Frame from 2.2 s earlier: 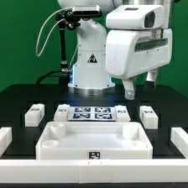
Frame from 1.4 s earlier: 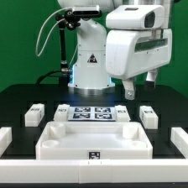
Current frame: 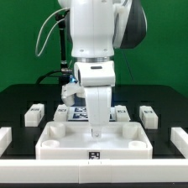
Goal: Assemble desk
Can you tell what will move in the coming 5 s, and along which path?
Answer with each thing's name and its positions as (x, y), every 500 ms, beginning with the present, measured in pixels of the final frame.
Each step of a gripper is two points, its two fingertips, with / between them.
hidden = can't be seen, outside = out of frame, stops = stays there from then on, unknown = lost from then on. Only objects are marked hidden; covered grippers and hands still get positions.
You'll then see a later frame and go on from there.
white square tabletop: (94, 142) (96, 143) (98, 144) (98, 144) (133, 148) stops
gripper: (96, 135)/(92, 124) (94, 135)/(92, 129) (93, 132)/(92, 131) (93, 132)/(93, 131) (123, 136)/(123, 135) (124, 137)/(123, 135) (125, 142)/(122, 130) (125, 143)/(121, 130) (132, 125)/(136, 114) (138, 122)/(153, 113) (144, 114)/(172, 111)

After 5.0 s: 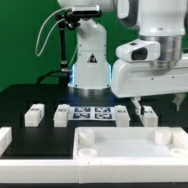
white table leg: (149, 117) (149, 117) (149, 117) (149, 117) (149, 117) (149, 117) (149, 117) (150, 107) (151, 88) (157, 76) (166, 75)
gripper: (144, 114)/(172, 111) (145, 114)/(173, 111) (145, 113)/(172, 112) (140, 113)/(167, 112) (142, 117)/(168, 116) (141, 119)/(166, 118) (148, 119)/(159, 118) (148, 117)/(159, 116) (146, 76)/(159, 75) (153, 72)/(166, 70) (165, 50)/(180, 48)

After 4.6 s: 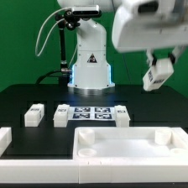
white table leg: (158, 75) (168, 75) (179, 76) (181, 94) (182, 111) (181, 117) (181, 123) (180, 125) stops
gripper: (155, 62)/(169, 60) (164, 50)/(179, 49) (170, 46)/(186, 45) (170, 58)/(186, 57) (175, 81)/outside (172, 86)/(186, 86) (172, 96)/(186, 95) (168, 96)/outside (163, 96)/outside (164, 98)/outside (168, 103)/outside

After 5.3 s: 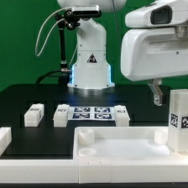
gripper: (165, 104)/outside (175, 103)/outside (174, 102)/outside (178, 102)/outside (170, 102)/outside (167, 106)/outside (168, 109)/outside (176, 108)/outside (179, 106)/outside (175, 105)/outside (168, 107)/outside

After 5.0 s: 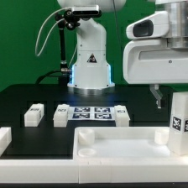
gripper: (168, 107)/outside (167, 104)/outside (175, 104)/outside (175, 103)/outside (175, 103)/outside (172, 104)/outside (170, 108)/outside (175, 110)/outside (177, 109)/outside (177, 108)/outside (178, 107)/outside

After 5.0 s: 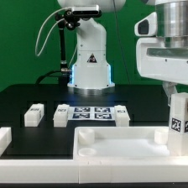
white square tabletop: (133, 148) (130, 144) (128, 142) (129, 146) stops
gripper: (178, 107)/outside (186, 107)/outside outside outside outside (175, 79)/outside (172, 80)/outside (147, 97)/(179, 96) (145, 99)/(177, 96) (124, 103)/(154, 101) (113, 108)/(141, 106)

